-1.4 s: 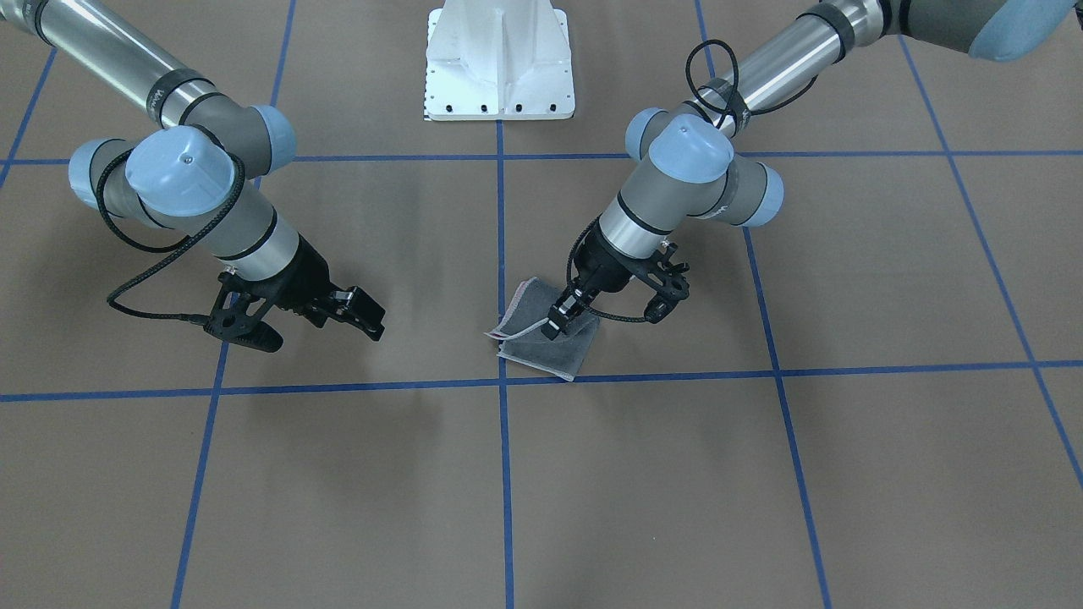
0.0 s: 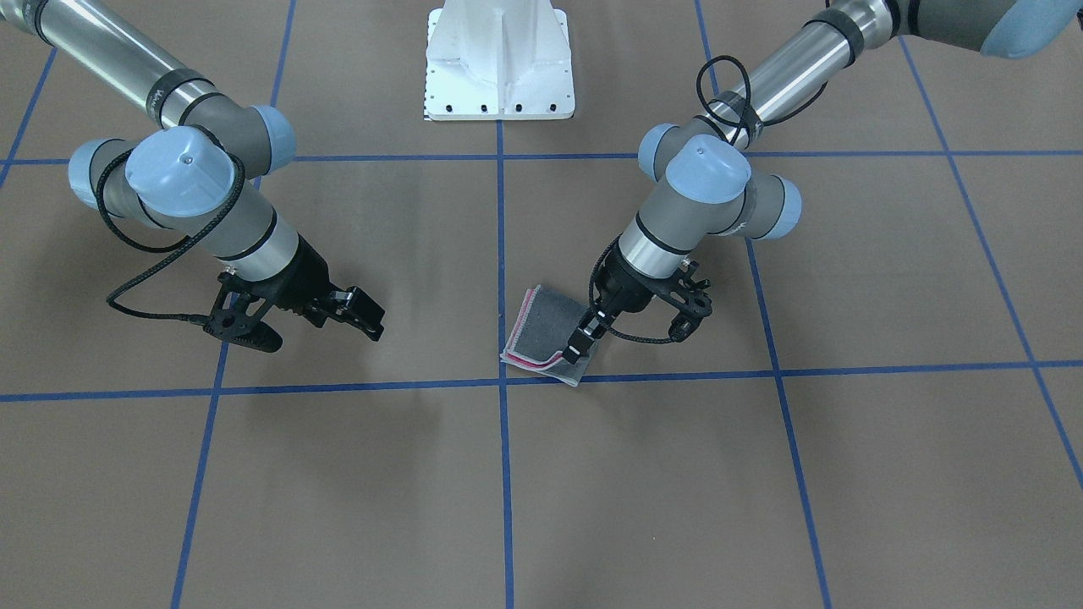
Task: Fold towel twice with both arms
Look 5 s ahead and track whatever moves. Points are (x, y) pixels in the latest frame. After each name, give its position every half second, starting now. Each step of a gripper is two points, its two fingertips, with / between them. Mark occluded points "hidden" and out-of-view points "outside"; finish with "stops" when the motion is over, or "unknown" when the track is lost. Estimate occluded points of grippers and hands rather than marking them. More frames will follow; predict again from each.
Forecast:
robot's left gripper: (572, 356)/(568, 361) (591, 346)/(567, 376) (580, 337)/(556, 368) (580, 330)/(555, 360) (580, 329)/(555, 360) (577, 321)/(550, 352) (624, 342)/(596, 374) (745, 377)/(697, 399) (887, 384)/(823, 390) (1022, 357)/(951, 348) outside/(1036, 306)
robot's right gripper: (378, 336)/(326, 324) (380, 336)/(328, 324) (381, 336)/(329, 324) (380, 338)/(328, 327) (378, 342)/(325, 331) (356, 351)/(303, 339) (282, 372)/(223, 361) (155, 385)/(74, 380) (53, 379)/outside outside outside

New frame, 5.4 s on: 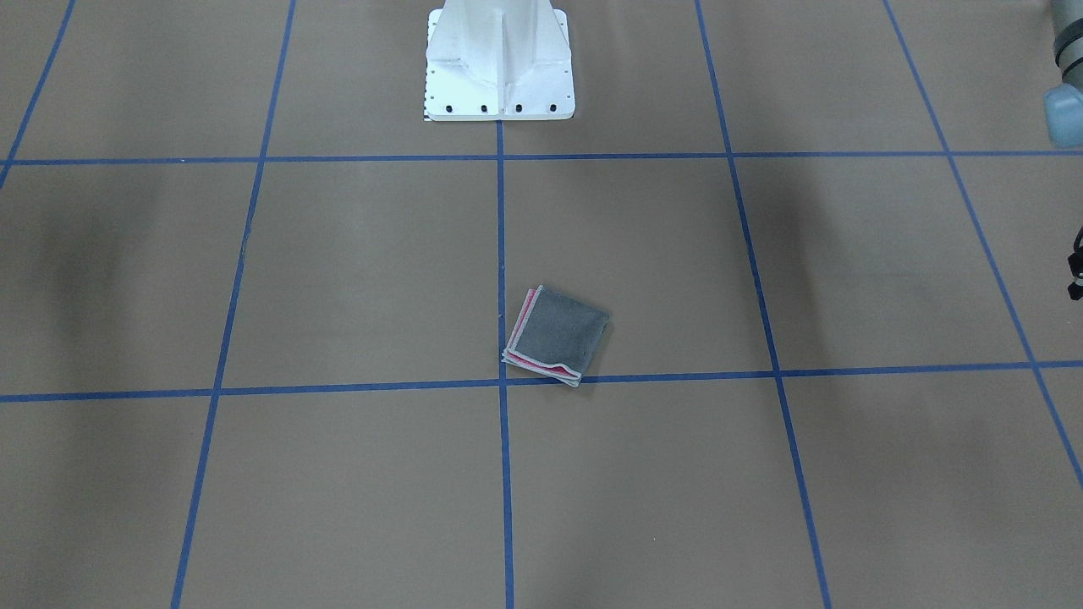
robot's left gripper: outside/(1074, 295) outside outside outside stops

